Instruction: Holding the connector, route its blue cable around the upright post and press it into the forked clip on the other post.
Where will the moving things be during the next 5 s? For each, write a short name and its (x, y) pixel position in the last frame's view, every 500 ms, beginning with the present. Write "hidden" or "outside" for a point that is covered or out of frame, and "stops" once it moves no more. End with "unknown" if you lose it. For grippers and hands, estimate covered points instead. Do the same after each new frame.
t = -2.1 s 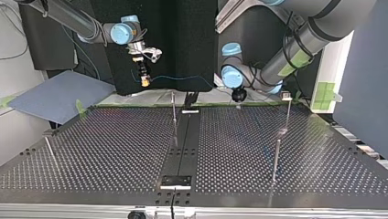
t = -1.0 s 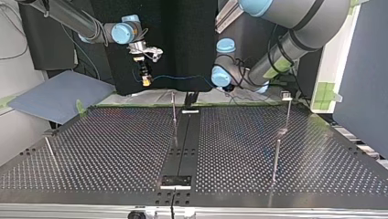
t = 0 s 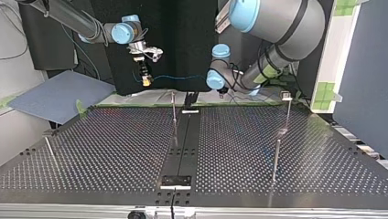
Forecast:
blue cable with connector: (213, 85) (212, 86) (211, 87) (208, 90) (206, 92) (207, 91) stops
robot's left gripper: (223, 93) (218, 90) (211, 90) (200, 90) (191, 85) (186, 85) (183, 93) (187, 92) (177, 88) (180, 90) (189, 91)
robot's right gripper: (148, 81) (148, 81) (145, 82) (141, 85) (138, 87) (140, 86) (145, 86) stops

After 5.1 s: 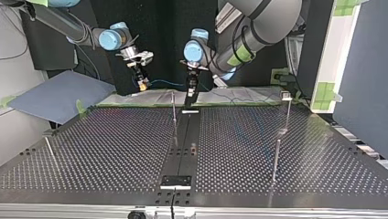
blue cable with connector: (209, 91) (209, 91) (208, 91) (207, 91) (206, 92) (206, 92) (205, 91) (206, 93) (206, 96) (206, 97) (206, 100)
robot's left gripper: (190, 92) (196, 95) (192, 94) (189, 94) (187, 94) (185, 91) (184, 90) (183, 91) (184, 94) (186, 96) (185, 100)
robot's right gripper: (145, 86) (145, 86) (145, 86) (140, 87) (138, 87) (135, 87) (134, 87) (136, 88) (137, 89) stops

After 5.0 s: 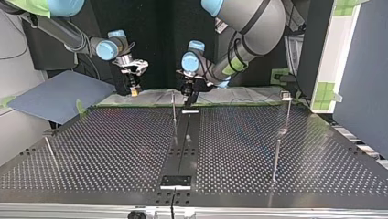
robot's left gripper: (185, 100) (185, 102) (185, 102) (185, 100) (179, 97) (180, 92) (179, 91) (179, 88) (178, 87) (178, 87) (181, 88)

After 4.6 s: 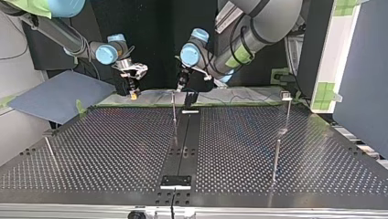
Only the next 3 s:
robot's left gripper: (179, 88) (182, 88) (185, 89) (193, 85) (202, 81) (210, 71) (211, 58)

